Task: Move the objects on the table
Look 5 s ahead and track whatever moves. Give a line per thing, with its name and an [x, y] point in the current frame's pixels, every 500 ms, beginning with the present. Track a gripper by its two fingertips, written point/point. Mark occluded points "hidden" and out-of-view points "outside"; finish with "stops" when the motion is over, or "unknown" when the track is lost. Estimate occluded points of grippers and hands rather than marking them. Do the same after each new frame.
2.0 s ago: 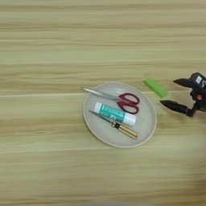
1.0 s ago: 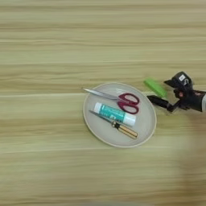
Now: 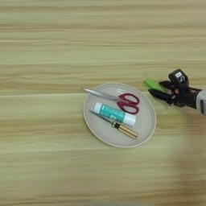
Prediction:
green rectangular block: [156, 88] [156, 87] [157, 84] [146, 72] [132, 72] [118, 92] [117, 119] [118, 134] stops
black robot gripper: [159, 83]/[148, 90] [158, 83]/[150, 89] [159, 80]/[151, 86] [147, 68]/[140, 76] [132, 67]/[127, 77] [116, 86]/[113, 99] [113, 112]/[112, 125] [112, 125]/[115, 140] [110, 108]/[113, 132] [115, 83]/[110, 106] [120, 57]/[108, 80]

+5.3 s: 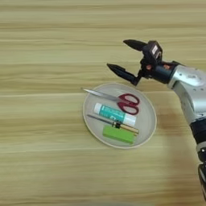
green rectangular block: [118, 135] [118, 135] [118, 135] [118, 135] [118, 137] [131, 139] [135, 141] [124, 142] [117, 142] stops
red-handled scissors: [116, 100] [116, 100] [116, 100] [115, 100] [115, 101] [116, 99] [117, 96] [119, 91] [120, 82] [128, 81] [141, 86]
teal and white glue stick: [115, 115] [115, 115] [115, 115] [115, 116] [115, 119] [121, 118] [123, 115] [120, 112] [117, 113] [116, 117] [115, 118]
yellow-handled screwdriver: [116, 125] [116, 125] [116, 125] [116, 126] [117, 128] [128, 131] [131, 132] [123, 133] [117, 134] stops
round beige plate: [120, 116] [120, 116] [120, 116] [120, 116] [120, 117] [126, 120] [128, 123] [123, 124] [119, 125] stops
black robot gripper: [123, 41]/[107, 64] [121, 58]/[108, 80] [120, 71]/[109, 94] [117, 79]/[108, 103] [115, 82]/[108, 106] [111, 87]/[106, 104] [109, 87]/[106, 99] [109, 82]/[106, 91] [109, 74]/[107, 80] [118, 72]/[116, 79] [131, 76]/[128, 83]

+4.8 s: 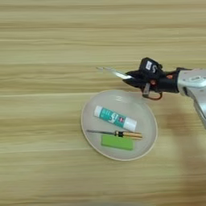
red-handled scissors: [135, 83] [150, 90] [162, 96] [163, 98] stops
teal and white glue stick: [115, 118] [115, 118] [115, 118] [115, 118] [115, 118] [115, 118] [115, 118] [115, 118] [115, 118] [115, 117] [117, 112]
black robot gripper: [126, 73]/[122, 80] [140, 80]/[137, 86] [152, 86]/[148, 91] [151, 82]/[145, 91] [146, 68]/[136, 84] [128, 64]/[119, 90] [117, 71]/[109, 101] [111, 84]/[106, 113] [111, 94]/[107, 123] [111, 101]/[107, 122] [111, 105]/[108, 119]

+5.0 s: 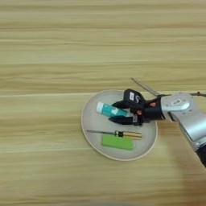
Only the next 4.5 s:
teal and white glue stick: [117, 112] [117, 113] [120, 98] [135, 78] [142, 82] [143, 89] [143, 91] stops
black robot gripper: [111, 105]/[108, 119] [111, 106]/[108, 118] [114, 90]/[111, 103] [130, 70]/[126, 82] [138, 75]/[133, 86] [140, 82]/[135, 92] [140, 84]/[136, 94] [141, 85]/[136, 95] [140, 84]/[136, 96] [141, 73]/[132, 91]

